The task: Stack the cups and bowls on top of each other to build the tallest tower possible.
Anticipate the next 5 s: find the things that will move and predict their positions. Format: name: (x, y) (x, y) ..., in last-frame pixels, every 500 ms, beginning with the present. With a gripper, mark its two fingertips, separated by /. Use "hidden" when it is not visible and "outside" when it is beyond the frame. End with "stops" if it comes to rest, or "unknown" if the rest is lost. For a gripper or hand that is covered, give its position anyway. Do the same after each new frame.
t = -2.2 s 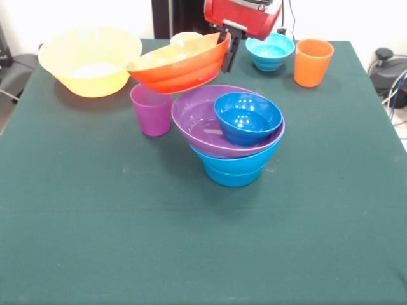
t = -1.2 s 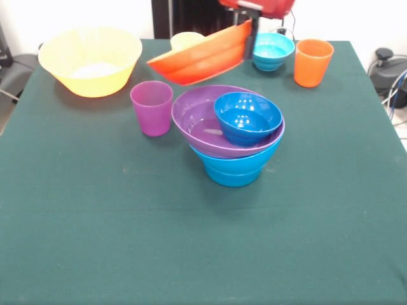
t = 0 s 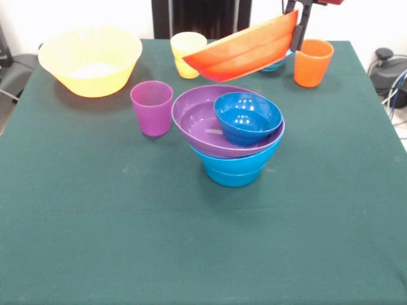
shallow orange bowl: (243, 49) (244, 57) (239, 65) (234, 65) (233, 65) (235, 69) (238, 73) (234, 76) (230, 77) (228, 78) (229, 81)
gripper: (293, 50)/(293, 50) (302, 57)/(302, 57) (289, 69)/(289, 69) (283, 73)/(283, 73) (281, 76)/(281, 76) (281, 81)/(281, 81) (280, 87)/(280, 87) (274, 91)/(274, 91) (270, 91)/(270, 91) (269, 92)/(269, 92) (271, 99)/(271, 99)

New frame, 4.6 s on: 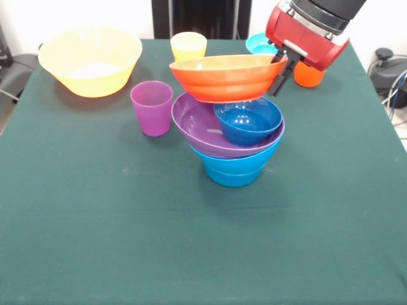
shallow orange bowl: (228, 78) (230, 83) (232, 85) (234, 86) (234, 86) (234, 86) (233, 88) (235, 88) stops
gripper: (268, 93)/(268, 93) (271, 99)/(271, 99) (273, 102)/(273, 102) (274, 102)/(274, 102) (276, 103)/(276, 103) (274, 104)/(274, 104) (272, 107)/(272, 107) (274, 107)/(274, 107) (274, 108)/(274, 108) (276, 110)/(276, 110) (283, 115)/(272, 108)

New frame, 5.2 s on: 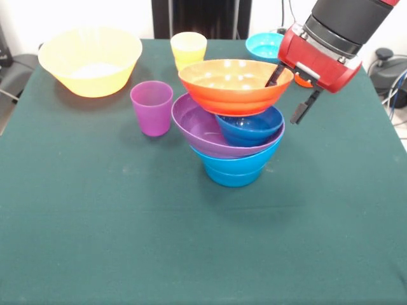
shallow orange bowl: (236, 87) (238, 86) (239, 86) (245, 87) (258, 87) (273, 87) (302, 105) (289, 105) stops
gripper: (291, 121)/(268, 105) (292, 122)/(269, 106) (293, 122)/(270, 107) (296, 121)/(272, 106) (309, 119)/(284, 103) (328, 118)/(300, 102) (333, 120)/(304, 104) (332, 120)/(304, 104) (338, 115)/(309, 100) (345, 112)/(316, 98) (337, 118)/(312, 104)

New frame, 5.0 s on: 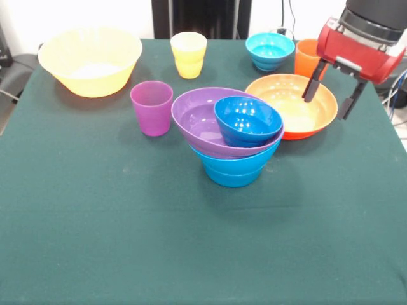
shallow orange bowl: (291, 107) (291, 107) (291, 107) (291, 107) (291, 107) (290, 107) (289, 107) (288, 106) (293, 96) (320, 67) (343, 30)
gripper: (337, 118)/(312, 104) (327, 127)/(304, 114) (328, 138)/(306, 126) (323, 143)/(303, 132) (323, 141)/(304, 130) (319, 140)/(301, 129) (317, 141)/(302, 131) (317, 139)/(304, 132) (321, 119)/(318, 118) (358, 82)/(358, 82) (394, 30)/(394, 30)

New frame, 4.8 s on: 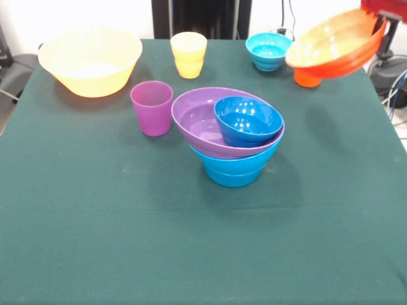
shallow orange bowl: (336, 44) (352, 8) (323, 26) (299, 62) (284, 89) (277, 95) (273, 86) (265, 87) (258, 91) (255, 92) (253, 92)
gripper: (380, 53)/(380, 53) (403, 9)/(403, 9) (376, 24)/(376, 24) (350, 79)/(350, 79) (334, 106)/(334, 106) (324, 111)/(324, 111) (317, 103)/(317, 103) (307, 106)/(307, 106) (295, 116)/(295, 116) (294, 116)/(294, 116) (291, 115)/(291, 115)

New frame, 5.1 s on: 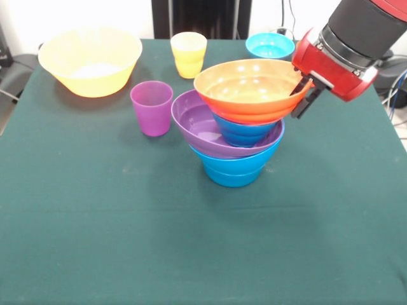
shallow orange bowl: (253, 91) (249, 92) (250, 93) (252, 93) (256, 92) (264, 91) (300, 111) (302, 115) (304, 118) stops
gripper: (291, 115)/(291, 115) (285, 119)/(285, 119) (278, 137)/(255, 120) (267, 141)/(245, 124) (268, 141)/(246, 123) (274, 121)/(251, 103) (296, 86)/(268, 68) (296, 78)/(266, 60) (302, 86)/(272, 68) (314, 93)/(285, 77) (327, 104)/(297, 89)

